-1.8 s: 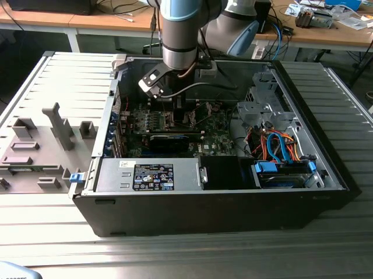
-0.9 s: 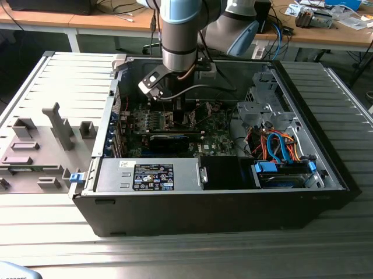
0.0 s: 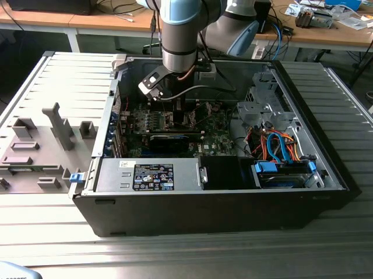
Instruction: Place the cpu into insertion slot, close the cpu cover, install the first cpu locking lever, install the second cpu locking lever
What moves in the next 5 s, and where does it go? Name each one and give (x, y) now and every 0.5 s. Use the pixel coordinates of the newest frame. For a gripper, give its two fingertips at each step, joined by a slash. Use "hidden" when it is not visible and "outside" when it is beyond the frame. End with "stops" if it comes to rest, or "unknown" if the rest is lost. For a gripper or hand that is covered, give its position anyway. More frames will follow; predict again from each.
gripper: (178, 127)/(178, 116) (178, 127)/(178, 116) (178, 128)/(178, 115) (178, 125)/(178, 113) (178, 124)/(178, 113) (178, 121)/(178, 117) stops

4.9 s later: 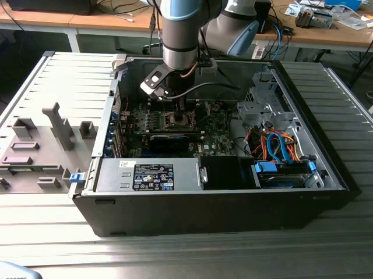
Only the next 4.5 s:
gripper: (179, 120)/(179, 120) (179, 117)/(179, 117) (180, 112)/(180, 112) (180, 107)/(180, 107) (180, 104)/(180, 104) (181, 103)/(180, 103) (181, 103)/(180, 103) (181, 103)/(181, 103) (182, 103)/(182, 103) (184, 103)/(184, 103)

